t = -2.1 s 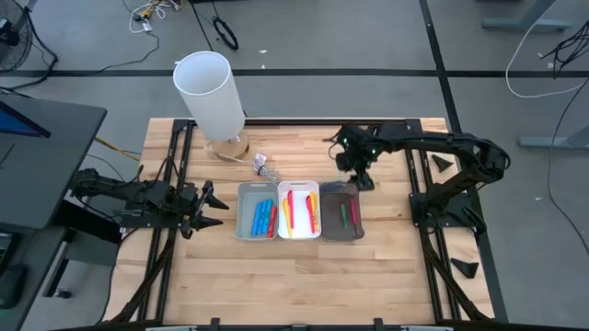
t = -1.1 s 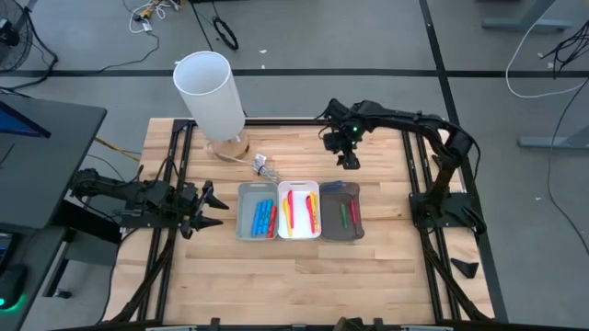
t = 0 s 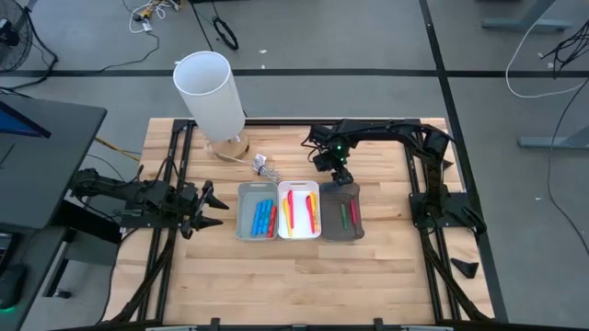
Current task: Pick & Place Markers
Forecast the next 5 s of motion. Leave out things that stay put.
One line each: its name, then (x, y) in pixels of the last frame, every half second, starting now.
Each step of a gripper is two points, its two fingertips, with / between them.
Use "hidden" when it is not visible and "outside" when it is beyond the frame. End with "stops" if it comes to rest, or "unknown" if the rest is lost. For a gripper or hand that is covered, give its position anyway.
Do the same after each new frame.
teal marker: (333, 185) (331, 184) (331, 182) (327, 177) (330, 168) (333, 165) (337, 165) (336, 177) hidden hidden (336, 218)
robot's right gripper: (334, 181)/(330, 171) (339, 185)/(334, 176) (336, 181)/(332, 172) (333, 176)/(333, 176) (335, 168)/(335, 167) (342, 163)/(342, 163) (341, 162)/(342, 162) (334, 182)/(334, 182) (333, 207)/(333, 207) (332, 216)/(333, 216) (337, 222)/(337, 222)

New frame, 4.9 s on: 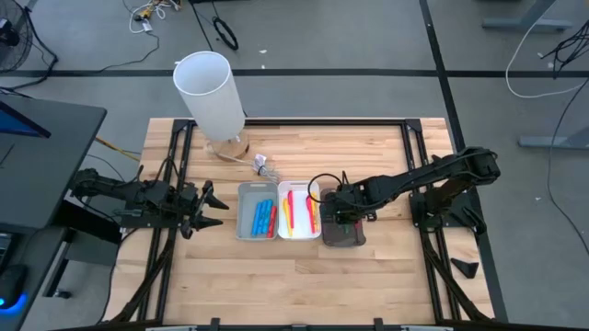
teal marker: (336, 218) (337, 220) (337, 221) (337, 222) (337, 222) (337, 222) (337, 222) (337, 223) (337, 227) stops
robot's right gripper: (337, 221)/(338, 221) (337, 226)/(338, 226) (334, 224)/(340, 224) (330, 215)/(339, 213) (331, 202)/(335, 195) (335, 180)/(336, 172) (342, 174)/(341, 166) (344, 189)/(342, 181) (344, 195)/(342, 188) stops

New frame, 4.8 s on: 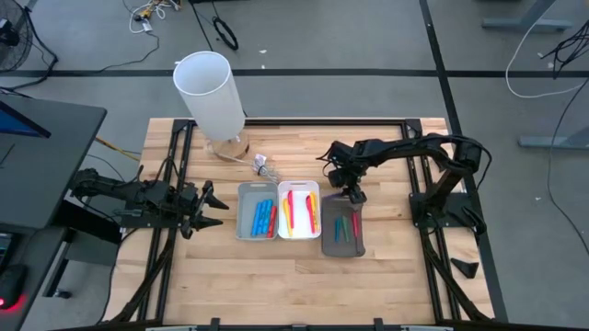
teal marker: (337, 231) (336, 231) (340, 231) (349, 230) (354, 228) stops
purple marker: (338, 195) (337, 195) (335, 195) (334, 194) (333, 193) (335, 186) (340, 175) (345, 178) (346, 197) (344, 216) (343, 225)
dark gray tray: (342, 226) (342, 227) (346, 229) (353, 232) stops
robot's right gripper: (342, 196)/(338, 189) (340, 197)/(336, 189) (336, 196)/(332, 189) (337, 195)/(333, 188) (337, 194)/(334, 190) (338, 186)/(337, 184) (344, 172)/(343, 171) (346, 172)/(344, 171) (356, 192)/(354, 192) (355, 217)/(353, 218) (352, 230)/(351, 231)

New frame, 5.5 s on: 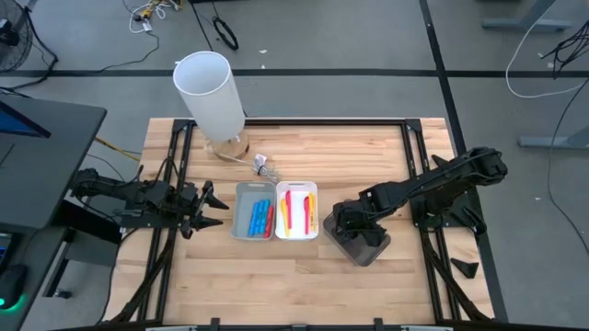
teal marker: (354, 228) (354, 228) (354, 228) (354, 228) (354, 228) (354, 228) (354, 228) (352, 220) (349, 211) (348, 205) (348, 205)
purple marker: (342, 234) (342, 236) (342, 237) (342, 237) (342, 237) (342, 237) (342, 237) (337, 230) (331, 221) (328, 216) (327, 216)
dark gray tray: (356, 233) (356, 233) (356, 233) (356, 233) (355, 233) (354, 233) (354, 233) (351, 224) (348, 214) (346, 208) (346, 207)
robot's right gripper: (350, 232)/(346, 235) (349, 228)/(343, 227) (376, 218)/(375, 212) (396, 238)/(396, 232) (389, 264)/(389, 259) (378, 280)/(377, 275) (364, 282)/(362, 277) (357, 278)/(354, 272) (344, 262)/(342, 256) (347, 259)/(345, 254) (377, 244)/(377, 239)

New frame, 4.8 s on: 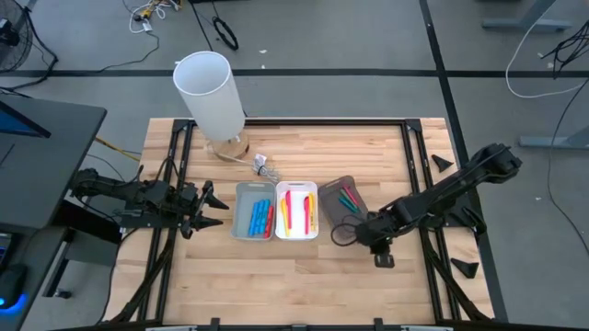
purple marker: (328, 216) (327, 215) (324, 213) (321, 210) stops
robot's right gripper: (369, 254)/(368, 248) (381, 232)/(382, 227) (372, 217)/(374, 213) (357, 226)/(359, 222) (371, 231)/(372, 226) (369, 211)/(369, 211) (356, 179)/(356, 179) (361, 165)/(361, 165) (367, 163)/(367, 163) stops

